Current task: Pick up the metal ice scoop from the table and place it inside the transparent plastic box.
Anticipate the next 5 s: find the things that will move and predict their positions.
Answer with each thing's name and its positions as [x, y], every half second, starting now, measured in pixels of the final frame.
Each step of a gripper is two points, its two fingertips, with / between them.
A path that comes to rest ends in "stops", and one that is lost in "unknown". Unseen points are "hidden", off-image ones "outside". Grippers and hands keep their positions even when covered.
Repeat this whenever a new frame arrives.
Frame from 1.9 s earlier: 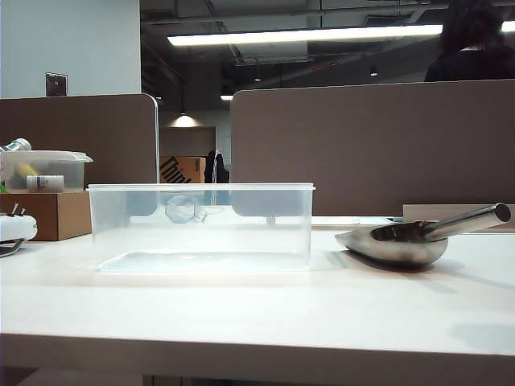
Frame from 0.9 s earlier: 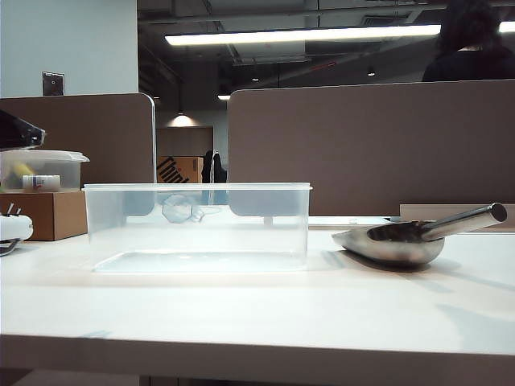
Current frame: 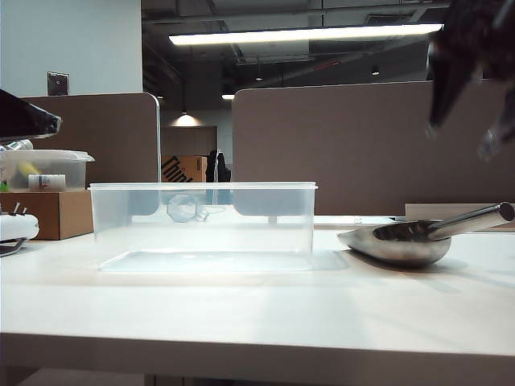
metal ice scoop: [413, 240] [413, 240] [413, 240] [411, 240] [404, 192] [358, 125] [249, 109] [210, 146] [206, 187] [201, 214] [196, 228]
robot's left gripper: [45, 126]/[45, 126] [45, 126]/[45, 126] [45, 126]/[45, 126] [45, 126]/[45, 126] [38, 128]/[39, 128] outside outside outside stops
robot's right gripper: [426, 123]/[481, 146] [442, 215]/[493, 224] [447, 228]/[489, 236] [461, 234]/[473, 236] [463, 197]/[474, 197] [400, 104]/[408, 105] [317, 102]/[321, 102] [273, 144]/[276, 142] [269, 188]/[271, 184] [265, 219]/[267, 216] [261, 231]/[264, 227]

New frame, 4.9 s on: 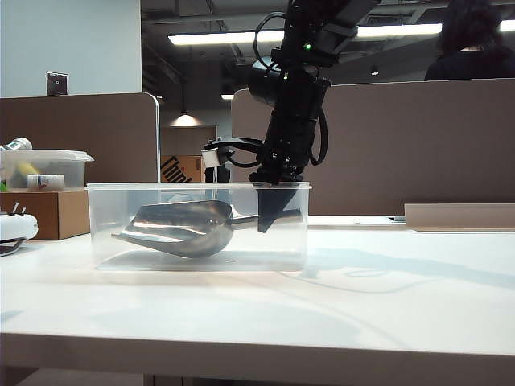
robot's right gripper: [261, 230]/[264, 226] [262, 232]/[266, 224] [259, 217]/[264, 210] [257, 172]/[264, 168] [260, 113]/[261, 113] outside outside outside stops

